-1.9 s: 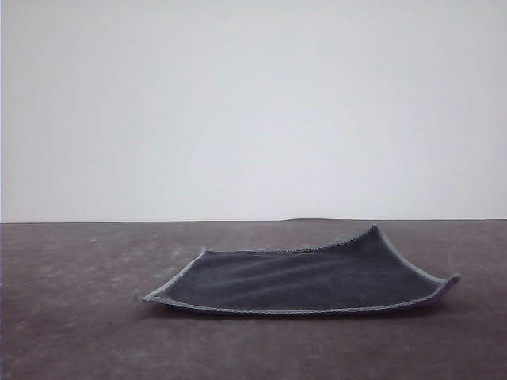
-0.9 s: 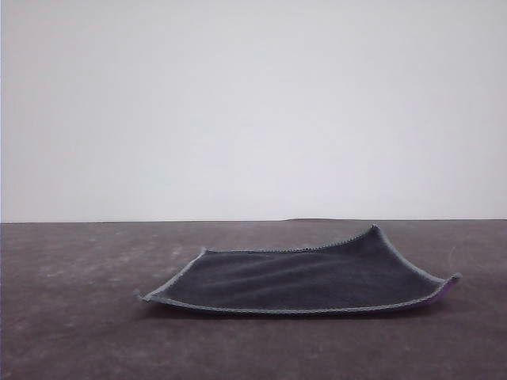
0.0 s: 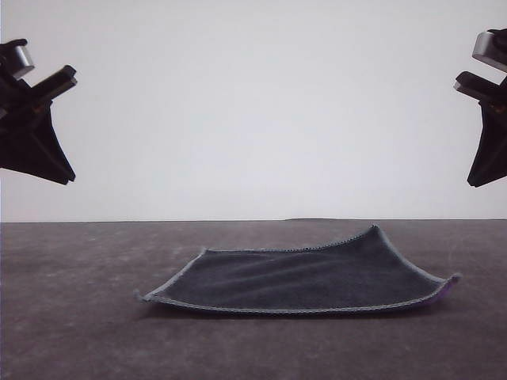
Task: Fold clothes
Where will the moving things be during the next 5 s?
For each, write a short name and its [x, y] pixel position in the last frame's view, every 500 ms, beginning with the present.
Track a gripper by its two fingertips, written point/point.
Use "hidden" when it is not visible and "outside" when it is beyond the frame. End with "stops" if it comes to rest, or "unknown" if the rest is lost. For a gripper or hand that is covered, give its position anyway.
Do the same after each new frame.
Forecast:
gray and purple cloth: [307, 279] [307, 279] [307, 279] [307, 279] [307, 279] [307, 279] [306, 277] [305, 273] [304, 269] [300, 262] [296, 256]
robot's left gripper: [68, 178]/[69, 178] [78, 187]/[104, 170] [124, 203]/[148, 184] [184, 240]/[205, 222] [205, 256]/[226, 238] [210, 255]/[230, 238] [223, 249]/[223, 249] [219, 247]/[219, 247] [215, 237]/[215, 237] [217, 187]/[217, 187] [200, 202]/[202, 198]
robot's right gripper: [469, 182]/[470, 182] [452, 177]/[483, 191] [411, 184]/[437, 200] [375, 226]/[398, 243] [356, 237]/[377, 253] [347, 233]/[367, 248] [362, 244]/[363, 244] [360, 238]/[361, 238] [376, 224]/[376, 224] [387, 230]/[388, 230] [400, 232]/[400, 233]

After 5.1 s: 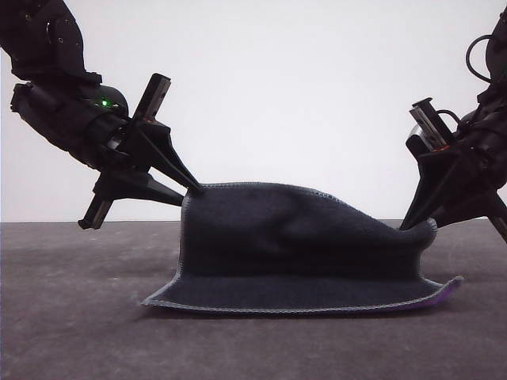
gray and purple cloth: [295, 255] [302, 269] [310, 284] [311, 287] [311, 287] [311, 287] [311, 287] [312, 286] [307, 284] [278, 278] [253, 273]
robot's left gripper: [196, 207]/[202, 195] [189, 209]/[196, 197] [183, 218]/[200, 188] [157, 216]/[179, 188] [103, 132]/[127, 114] [18, 180]/[47, 166] outside/[14, 182] stops
robot's right gripper: [402, 232]/[402, 233] [406, 226]/[414, 237] [389, 201]/[419, 243] [385, 170]/[414, 217] [454, 24]/[486, 62] outside [470, 202]/outside [412, 256]/[441, 289] [407, 277]/[409, 279] [304, 239]/[305, 241] [235, 237]/[236, 239]

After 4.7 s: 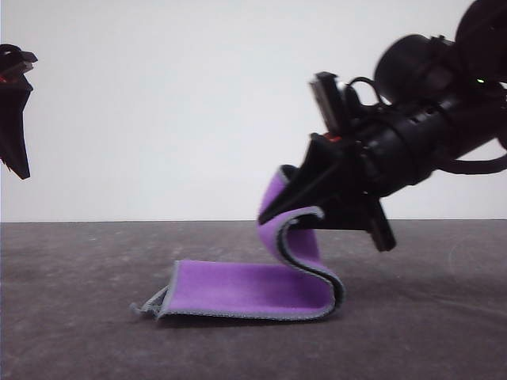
gray and purple cloth: [265, 272] [246, 274] [235, 282] stops
robot's left gripper: outside/[16, 181] outside/[16, 181] outside/[16, 181] outside/[17, 181] outside/[24, 178] outside/[24, 178] [7, 185]/[9, 184] [9, 184]/[10, 184] [8, 172]/[9, 171] outside outside
robot's right gripper: [260, 221]/[261, 223] [217, 239]/[219, 241] [197, 215]/[215, 246] [233, 209]/[250, 240] [443, 183]/[469, 197] outside stops

